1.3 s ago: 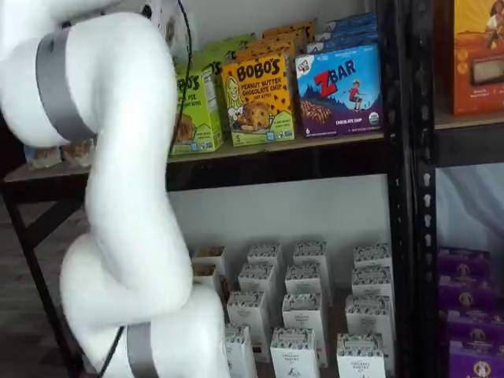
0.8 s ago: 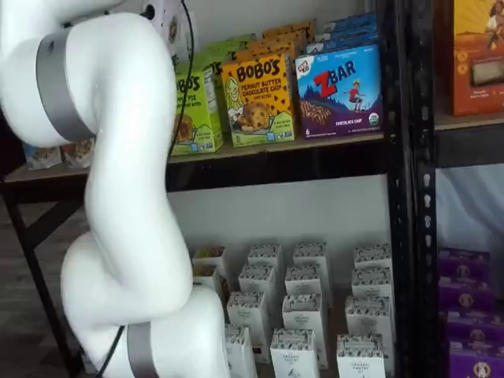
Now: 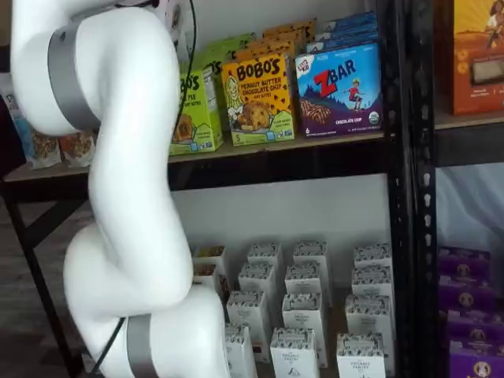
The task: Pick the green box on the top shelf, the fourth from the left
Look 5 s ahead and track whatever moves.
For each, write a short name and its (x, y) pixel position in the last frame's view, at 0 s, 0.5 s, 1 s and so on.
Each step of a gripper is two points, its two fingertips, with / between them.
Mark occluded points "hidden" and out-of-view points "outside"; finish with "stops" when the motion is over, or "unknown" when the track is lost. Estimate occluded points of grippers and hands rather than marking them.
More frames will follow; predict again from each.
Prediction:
robot gripper: (164, 82)/(184, 71) (172, 76)/(190, 65) (178, 78)/(196, 67) (181, 82)/(199, 72) (181, 90)/(199, 80) (180, 97)/(198, 86) (180, 100)/(197, 90) (180, 104)/(196, 94) (180, 105)/(194, 96) stops

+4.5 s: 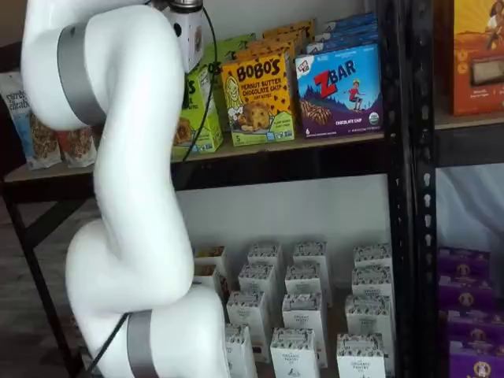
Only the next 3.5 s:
green Bobo's snack box: (186, 111) (186, 111) (186, 112) (185, 111) (183, 109) (180, 107) (176, 106) (176, 108)
robot gripper: (181, 105)/(194, 97) (181, 105)/(193, 98) (181, 105)/(192, 98) (180, 104)/(191, 97) (178, 102)/(189, 95) (176, 98)/(187, 91) stops

